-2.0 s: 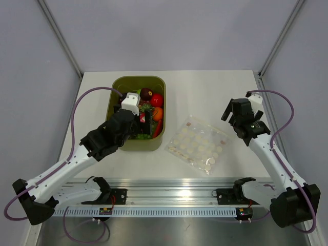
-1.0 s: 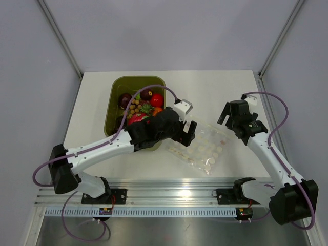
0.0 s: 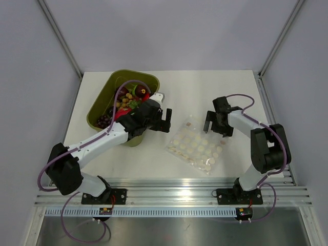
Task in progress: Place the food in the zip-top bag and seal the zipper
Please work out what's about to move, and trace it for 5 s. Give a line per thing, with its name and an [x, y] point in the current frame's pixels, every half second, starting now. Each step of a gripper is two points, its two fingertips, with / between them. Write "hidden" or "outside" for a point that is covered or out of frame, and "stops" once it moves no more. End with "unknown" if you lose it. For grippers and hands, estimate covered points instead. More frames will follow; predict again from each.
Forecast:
clear dotted zip-top bag: [199, 144] [199, 144] [199, 144] [190, 146] [184, 145] [182, 144] [184, 138] [182, 140] [181, 140] [179, 143] [175, 142]
robot's left gripper: [153, 121]/[170, 125] [180, 139]/[196, 145] [177, 156]/[192, 161] [172, 136]/[188, 138] [172, 129]/[188, 132] [171, 132]/[187, 134] [182, 132]/[196, 132] [190, 125]/[203, 123] [187, 132]/[198, 132] [188, 134]/[188, 134] [188, 131]/[188, 131]
robot's right gripper: [207, 132]/[223, 136] [215, 123]/[230, 127] [209, 125]/[223, 131] [209, 141]/[216, 146] [207, 139]/[214, 144] [204, 143]/[204, 143] [202, 134]/[202, 134] [198, 136]/[198, 136] [198, 136]/[198, 136] [196, 128]/[207, 131] [191, 133]/[202, 134]

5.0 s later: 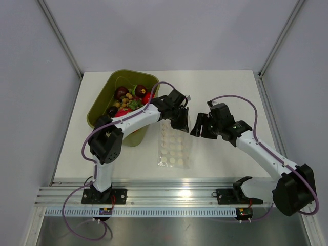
clear dotted zip-top bag: [175, 142] [185, 128] [205, 103] [198, 128] [209, 111] [207, 120] [200, 133] [198, 132] [197, 127] [195, 122] [193, 123]
robot's left gripper: [188, 131]/[188, 131] [188, 131]/[188, 131] [199, 95]/[199, 95] [187, 132]/[187, 132] [198, 111]/[198, 111] [194, 121]/[194, 121] [167, 132]/[178, 132] [172, 135]/[183, 133] [180, 120]/[181, 120] [163, 112]/[176, 113] [134, 95]/[148, 93]
robot's right gripper: [191, 133]/[201, 135] [196, 134]/[196, 134] [219, 83]/[219, 83] [209, 126]/[209, 126] [220, 104]/[220, 104] [213, 110]/[213, 110] [197, 125]/[197, 125] [194, 122]/[194, 122] [196, 115]/[196, 115] stops

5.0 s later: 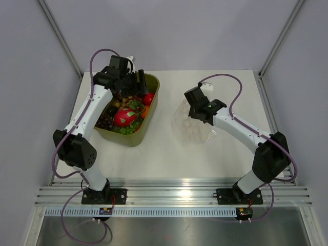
clear dotted zip-top bag: [193, 123] [194, 122] [195, 122] [194, 122] [184, 115] [184, 116] [182, 117] [177, 114] stops
dark purple fruit with yellow tip: [140, 91] [140, 91] [140, 91] [136, 86] [157, 98] [173, 110] [173, 118] [181, 125] stops
robot's left gripper: [135, 95]/[149, 93] [134, 89]/[149, 87] [135, 93]/[146, 91] [132, 88]/[143, 86] [156, 101]/[165, 99] [169, 110]/[178, 108] [165, 111]/[178, 109] [147, 92]/[159, 90] [132, 104]/[141, 103] [133, 110]/[139, 109] [137, 110]/[140, 110]
robot's right gripper: [195, 113]/[195, 113] [196, 113]/[196, 113] [196, 114]/[196, 114] [196, 113]/[196, 113] [184, 106]/[184, 106] stops

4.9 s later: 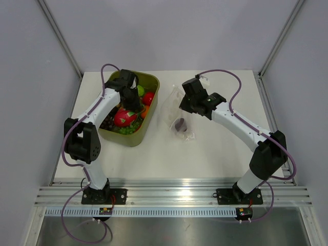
red grape bunch with leaf: [134, 104] [134, 104] [133, 100] [138, 92] [150, 88] [166, 100] [175, 116] [178, 119] stops
robot's left gripper: [136, 110]/[140, 110] [137, 108]/[137, 108] [132, 94]/[132, 94] [135, 84]/[135, 84] [148, 78]/[148, 78] [166, 91]/[166, 91] [164, 98]/[174, 95] [128, 82]/[140, 79] [126, 101]/[135, 99] [128, 100]/[135, 99] [132, 103]/[135, 103]

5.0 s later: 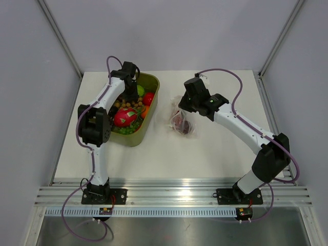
tan longan bunch: [129, 103] [127, 99] [126, 87] [132, 89] [129, 92] [122, 106] [118, 111] [126, 120] stops
pink dragon fruit: [126, 117] [126, 116] [128, 110] stops
robot's left gripper: [132, 103]/[135, 103] [128, 93]/[131, 92] [125, 79]/[128, 78] [129, 80]/[132, 80] [126, 84]/[129, 83] [117, 98]/[120, 98] [114, 105]/[118, 104] [112, 83]/[128, 80] [135, 92]/[147, 90] [140, 94]/[152, 91] [144, 97]/[154, 95]

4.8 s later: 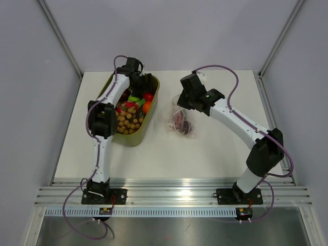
bright red round fruit: [148, 95] [143, 86] [142, 85] [159, 104] [168, 112] [172, 114] [170, 118] [169, 120] stops
robot's left gripper: [142, 97]/[154, 95] [141, 96]/[152, 94] [130, 83]/[142, 80] [154, 108]/[164, 106] [161, 112]/[171, 111] [166, 111]/[177, 109] [158, 102]/[172, 104] [122, 86]/[137, 84] [116, 92]/[130, 93] stops

